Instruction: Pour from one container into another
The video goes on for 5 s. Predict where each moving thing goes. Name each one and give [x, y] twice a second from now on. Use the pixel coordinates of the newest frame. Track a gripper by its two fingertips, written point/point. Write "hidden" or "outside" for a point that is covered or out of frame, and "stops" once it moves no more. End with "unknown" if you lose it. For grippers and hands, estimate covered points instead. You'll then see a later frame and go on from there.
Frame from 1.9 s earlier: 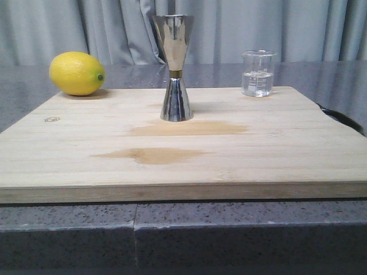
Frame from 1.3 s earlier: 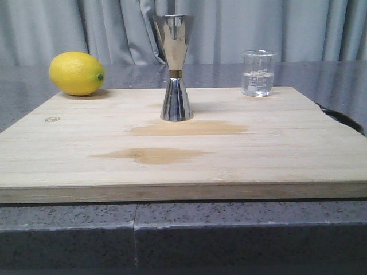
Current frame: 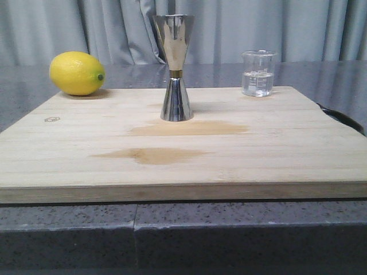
steel double-cone jigger: [175, 68] [175, 68] [175, 68] [175, 68] [175, 68] [175, 68] [175, 68] [175, 68] [175, 68] [175, 68] [178, 58]
robot's left gripper: outside outside outside outside outside outside/[12, 2] [70, 44]/[76, 39] [135, 74]/[143, 77] [192, 70]/[202, 76] [201, 65]/[205, 67] [203, 55]/[207, 57]

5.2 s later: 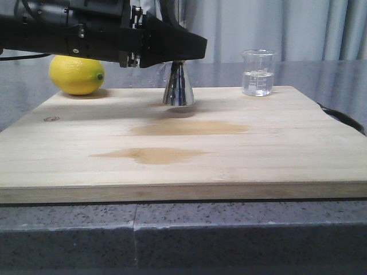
steel double-cone jigger: [179, 52] [178, 22] [170, 25] [170, 21] stops
robot's left gripper: [204, 48]/[209, 48] [205, 13]/[210, 12] [199, 16]/[203, 14] [199, 13]/[204, 11] stops
robot's right gripper: outside outside outside [281, 10]/[328, 6] [237, 56]/[276, 51] [232, 76]/[268, 70] [239, 74]/[261, 70] [256, 45]/[280, 41] outside outside outside

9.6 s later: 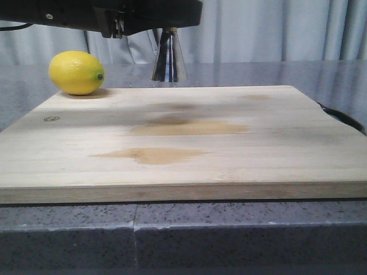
steel double-cone jigger: [169, 22] [169, 22] [169, 22] [169, 22] [169, 22] [169, 22] [169, 22] [169, 22] [169, 22] [169, 22] [170, 30]
small clear glass beaker: hidden hidden hidden [286, 27] [273, 55] [266, 74] stops
robot's right gripper: outside outside outside [279, 13]/[303, 8] [251, 65]/[272, 60] [250, 78]/[271, 70] [246, 73]/[279, 64] [309, 52]/[355, 47] outside outside outside

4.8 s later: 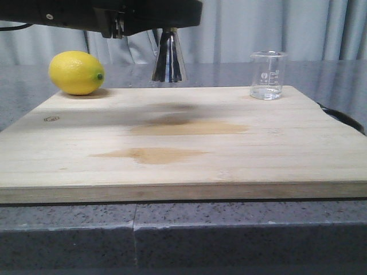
steel double-cone jigger: [169, 22] [171, 41] [173, 60] [173, 67] [171, 69] stops
robot's left gripper: [199, 13]/[204, 11] [200, 40]/[204, 40] [201, 62]/[205, 65] [201, 62]/[205, 65] [197, 64]/[206, 70] [151, 27]/[160, 35] [4, 4]/[20, 14] outside outside stops

